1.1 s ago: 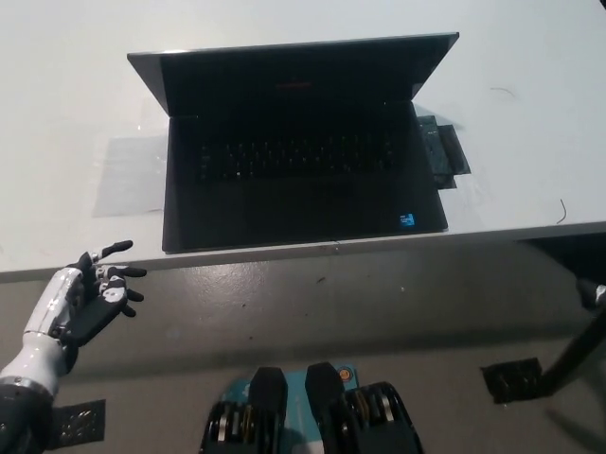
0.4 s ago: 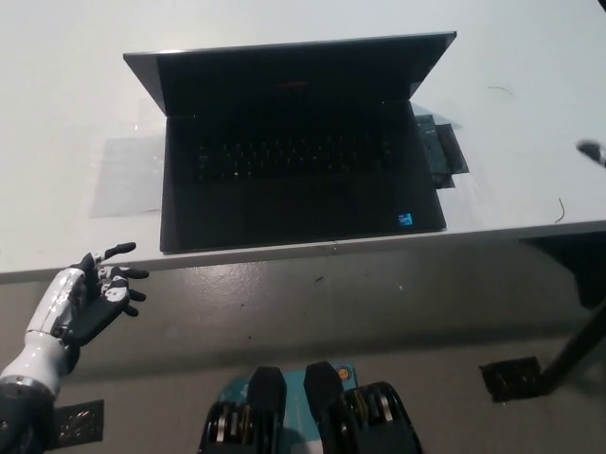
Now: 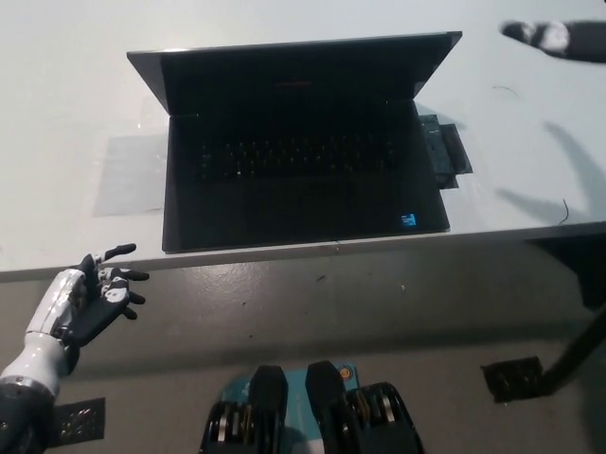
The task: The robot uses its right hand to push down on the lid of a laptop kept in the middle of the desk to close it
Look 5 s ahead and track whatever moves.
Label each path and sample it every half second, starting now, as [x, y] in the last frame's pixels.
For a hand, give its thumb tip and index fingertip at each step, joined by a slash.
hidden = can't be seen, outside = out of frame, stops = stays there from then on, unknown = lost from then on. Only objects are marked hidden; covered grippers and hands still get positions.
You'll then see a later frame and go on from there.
grey laptop: [298, 140] [298, 140] [298, 140] [298, 140] [299, 141] [304, 162] [302, 172] stops
left robot hand: [116, 270]/[134, 247] [118, 267]/[137, 243] [123, 256]/[143, 233] [124, 252]/[145, 230] [124, 248]/[147, 226] [126, 242]/[147, 219] [126, 237]/[146, 215] [123, 224]/[143, 201] [126, 214]/[144, 189] [126, 213]/[145, 190] [123, 218]/[143, 194]
right robot hand: [501, 29]/[559, 0] [345, 35]/[385, 0] [286, 82]/[310, 0] [297, 115]/[299, 0] [304, 123]/[303, 3] [338, 166]/[335, 45] [375, 222]/[389, 113] [387, 242]/[423, 150] [387, 252]/[435, 173] [406, 248]/[456, 172] [488, 210]/[548, 123]

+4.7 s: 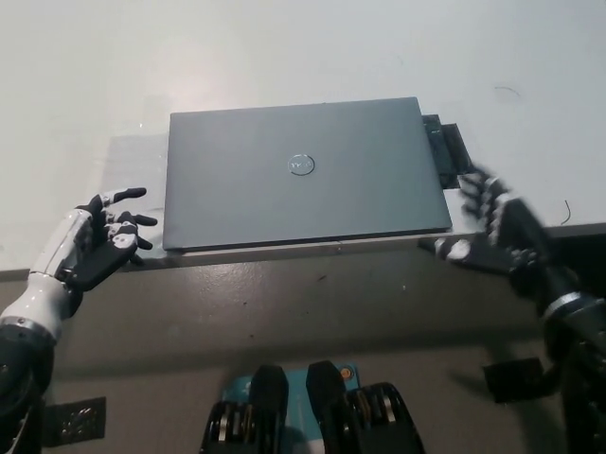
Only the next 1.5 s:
left robot hand: [126, 214]/[146, 191] [121, 220]/[141, 197] [119, 223]/[139, 200] [118, 224]/[140, 202]
right robot hand: [418, 243]/[469, 167] [535, 187]/[601, 93] [552, 280]/[604, 203] [551, 308]/[604, 236]

